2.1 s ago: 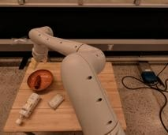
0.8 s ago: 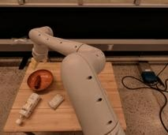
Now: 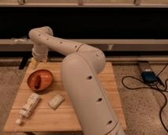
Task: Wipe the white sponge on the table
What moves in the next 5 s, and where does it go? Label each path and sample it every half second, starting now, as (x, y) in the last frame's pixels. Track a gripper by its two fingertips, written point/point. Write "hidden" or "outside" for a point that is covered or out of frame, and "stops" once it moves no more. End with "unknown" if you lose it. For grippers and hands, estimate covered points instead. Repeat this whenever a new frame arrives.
white sponge: (56, 102) (56, 102) (56, 102) (56, 102) (56, 102) (58, 102) (60, 102) (61, 102) (61, 102) (64, 102) (67, 102)
robot's right gripper: (33, 69)/(44, 63) (35, 70)/(46, 64) (41, 81)/(53, 74) (40, 97)/(53, 90) (48, 102)/(62, 96) (53, 99)/(66, 94) (51, 99)/(64, 94) (47, 102)/(59, 94) (50, 103)/(62, 95) (56, 99)/(61, 96) (59, 97)/(60, 97)

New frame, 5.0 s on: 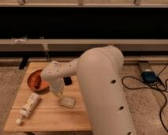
white sponge: (67, 102) (67, 102) (67, 102) (67, 102) (67, 102) (68, 102) (69, 102) (69, 97) (63, 93) (54, 95) (54, 101)
robot's right gripper: (59, 97)/(60, 97) (57, 98)/(65, 94) (55, 99)/(67, 93) (55, 100)/(67, 93) (55, 100)/(67, 94) (59, 100)/(66, 96) (63, 97)/(64, 96) (64, 93)/(65, 92) (57, 87)/(57, 86) (46, 92)/(47, 91) (44, 97)/(45, 96)

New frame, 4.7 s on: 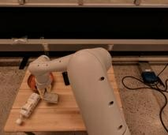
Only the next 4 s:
white sponge: (51, 98) (55, 103) (65, 102) (72, 99) (69, 93) (59, 91) (52, 97) (60, 101) (65, 103)
robot's right gripper: (44, 94)/(45, 93) (48, 99)/(49, 98) (59, 99)/(60, 98) (67, 94)/(68, 94) (63, 87)/(64, 87) (53, 87)/(54, 86) (43, 95)/(47, 92) (45, 102)/(57, 94) (54, 100)/(69, 92)

